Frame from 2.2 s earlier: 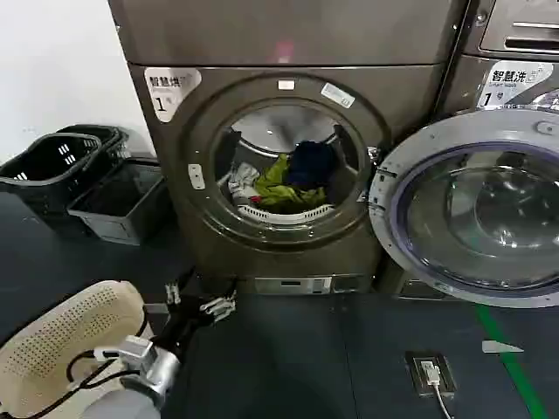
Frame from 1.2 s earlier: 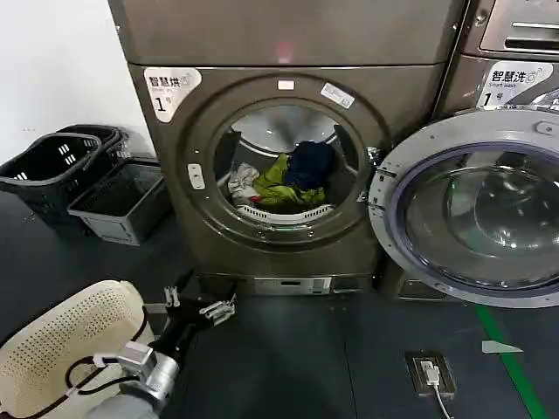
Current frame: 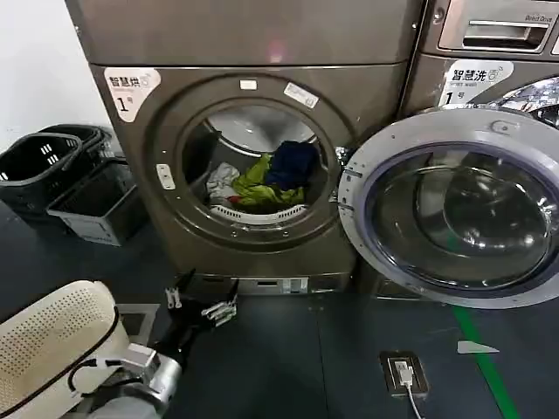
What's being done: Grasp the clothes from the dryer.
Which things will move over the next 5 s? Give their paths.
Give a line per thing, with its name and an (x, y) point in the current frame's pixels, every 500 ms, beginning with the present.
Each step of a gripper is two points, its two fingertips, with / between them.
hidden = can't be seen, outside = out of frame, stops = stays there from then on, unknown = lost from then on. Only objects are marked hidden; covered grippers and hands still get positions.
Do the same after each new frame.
light gray garment: (224, 184) (213, 185) (210, 187) (207, 188) (204, 189) (204, 194) (202, 199) (199, 204) (195, 211) (188, 225) (183, 236)
olive green garment: (265, 188) (253, 188) (250, 189) (247, 190) (245, 191) (245, 196) (245, 201) (244, 207) (242, 215) (239, 225) (236, 237)

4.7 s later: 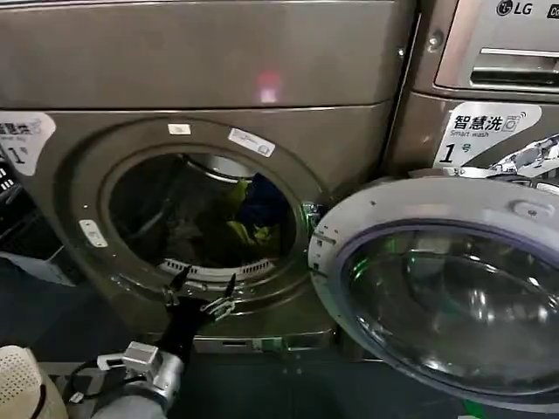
light gray garment: (185, 230) (181, 240) (176, 250) (173, 258) stops
olive green garment: (238, 230) (235, 243) (233, 256) (231, 266) stops
black robot gripper: (190, 265)/(235, 273) (190, 266)/(235, 274) (190, 266)/(235, 274) (188, 260)/(232, 270) (183, 228)/(220, 243) (197, 221)/(201, 248) (196, 231)/(180, 257) (192, 231)/(176, 258) (195, 234)/(178, 260) (197, 237)/(180, 262) (200, 240)/(182, 264)

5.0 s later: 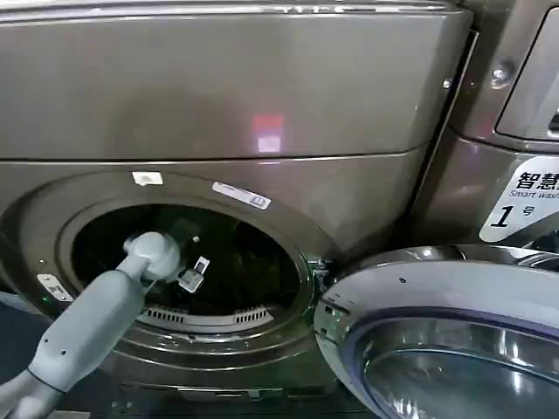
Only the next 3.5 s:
light gray garment: (175, 257) (174, 257) (172, 257) (175, 254) (205, 254) (224, 251) (214, 260) (205, 272)
olive green garment: (231, 268) (228, 268) (226, 268) (229, 267) (236, 261) (237, 254) (226, 247) (215, 256)
black robot gripper: (200, 240)/(182, 264) (195, 241)/(184, 258) (190, 243)/(185, 253) (193, 241)/(190, 246) (208, 230)/(209, 234) (212, 219)/(216, 222) (199, 223)/(204, 225) (186, 236)/(191, 238)

